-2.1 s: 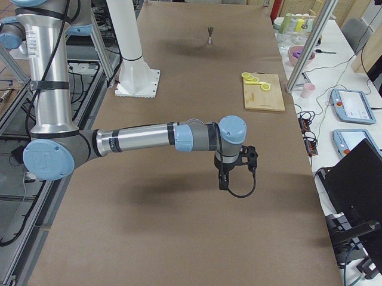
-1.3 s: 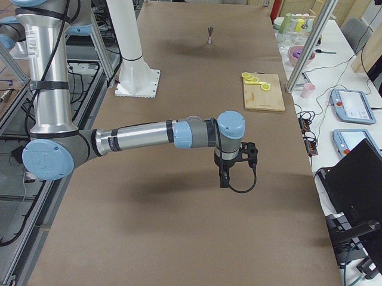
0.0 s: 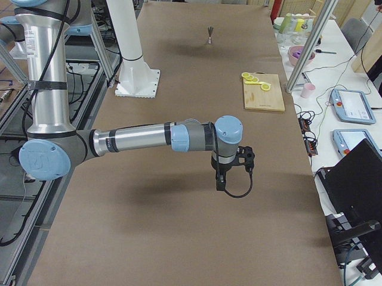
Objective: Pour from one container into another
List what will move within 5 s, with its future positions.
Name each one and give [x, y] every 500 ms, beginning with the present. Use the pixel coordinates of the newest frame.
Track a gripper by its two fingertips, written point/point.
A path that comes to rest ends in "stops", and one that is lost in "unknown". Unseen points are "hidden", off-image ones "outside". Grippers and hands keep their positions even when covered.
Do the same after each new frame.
robot's left gripper: outside outside outside outside outside outside/[216, 0] outside/[215, 3] [215, 2]/[215, 7] [214, 7]/[214, 12] [213, 10]/[213, 16] [211, 17]/[211, 22]
robot's right gripper: [219, 167]/[219, 188] [219, 168]/[219, 188] [218, 168]/[219, 188] [218, 168]/[218, 188] [218, 168]/[218, 189] [218, 168]/[218, 189] [218, 168]/[218, 188] [218, 167]/[219, 187] [220, 165]/[221, 185] [219, 150]/[222, 169] [216, 139]/[224, 155]

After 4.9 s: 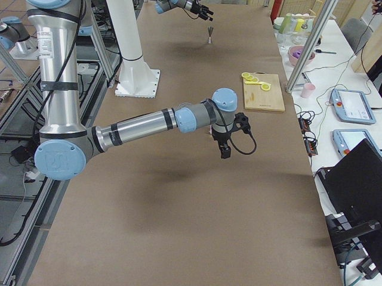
robot's left gripper: [212, 15]/[211, 21] [210, 20]/[209, 25] [210, 22]/[209, 28] [210, 24]/[209, 30] [210, 26]/[210, 31] [211, 28]/[210, 34] [211, 30]/[210, 36] [211, 31]/[210, 37] stops
robot's right gripper: [217, 141]/[224, 157] [215, 133]/[225, 147] [214, 127]/[226, 140] [212, 125]/[225, 136] [209, 127]/[222, 136] [209, 126]/[222, 133] [208, 125]/[221, 133] [210, 125]/[222, 133] [213, 122]/[226, 130] stops

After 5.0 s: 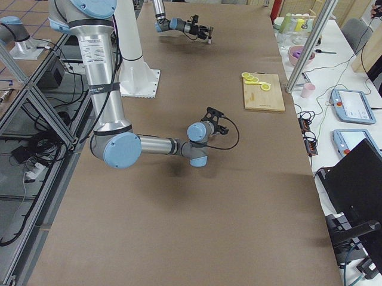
steel jigger: [210, 35] [210, 35] [210, 35] [210, 35] [211, 34] [211, 33] [213, 31] [216, 30] [219, 28] [226, 28] [233, 31]
robot's left gripper: [210, 33]/[210, 39] [210, 34]/[210, 39] [210, 34]/[210, 39] [211, 36]/[211, 38] [211, 36]/[211, 37] [212, 34]/[212, 36] [212, 34]/[212, 35] [213, 32]/[213, 33] [219, 30]/[219, 31] [227, 29]/[227, 31] [236, 32]/[235, 34]
robot's right gripper: [212, 122]/[225, 128] [214, 121]/[227, 128] [212, 119]/[225, 126] [211, 122]/[223, 129] [212, 123]/[222, 129] [213, 124]/[220, 129] [214, 120]/[222, 124] [219, 107]/[226, 111] [227, 96]/[236, 99] [230, 90]/[238, 92] [233, 86]/[242, 87]

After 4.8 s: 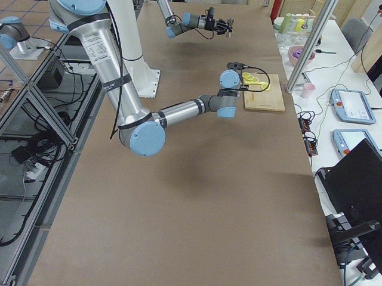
steel jigger: [230, 28] [236, 34] [243, 40] [245, 47] [245, 55] hidden hidden hidden hidden hidden hidden
small clear glass cup: hidden hidden [238, 88] [237, 85] [234, 82] [236, 80] [238, 79] [239, 78] [240, 76] [241, 72] [243, 67]
robot's left gripper: [231, 29]/[231, 31] [240, 35]/[240, 38] [245, 41]/[245, 44] [249, 47]/[248, 50] [251, 55]/[250, 58] [248, 64]/[247, 67] [246, 67]/[246, 70] stops
robot's right gripper: [232, 89]/[240, 90] [233, 83]/[242, 85] [234, 85]/[243, 86] [233, 83]/[242, 85] [230, 80]/[239, 82] [230, 77]/[238, 80] [231, 76]/[240, 79] [237, 77]/[247, 79] [237, 76]/[247, 78] [235, 75]/[245, 76] [237, 68]/[246, 70]

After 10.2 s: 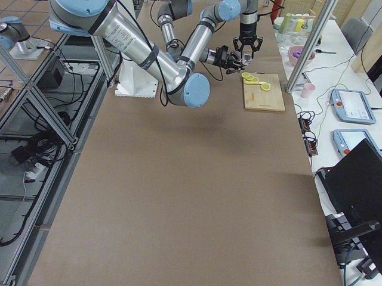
steel jigger: [241, 64] [241, 63] [240, 63] [240, 63] [240, 63] hidden hidden hidden [241, 59] [241, 56] [242, 54]
small clear glass cup: [247, 59] [247, 59] [247, 60] [248, 61] [247, 65] [246, 76] [244, 89] [239, 105] [236, 119] [236, 132] [236, 144]
robot's left gripper: [245, 66]/[244, 69] [244, 65]/[244, 68] [244, 65]/[244, 68] [244, 65]/[244, 68] [244, 65]/[244, 68] [244, 65]/[244, 68] [243, 63]/[242, 66] [243, 61]/[242, 64] [243, 61]/[242, 64] [242, 59]/[242, 63] [243, 55]/[243, 59]
robot's right gripper: [242, 59]/[251, 59] [242, 59]/[252, 59] [242, 59]/[252, 59] [242, 59]/[252, 59] [244, 64]/[254, 64] [244, 73]/[254, 74] [240, 87]/[250, 89] [234, 102]/[244, 105] [234, 116]/[243, 120] [232, 127]/[241, 132] [233, 139]/[241, 144]

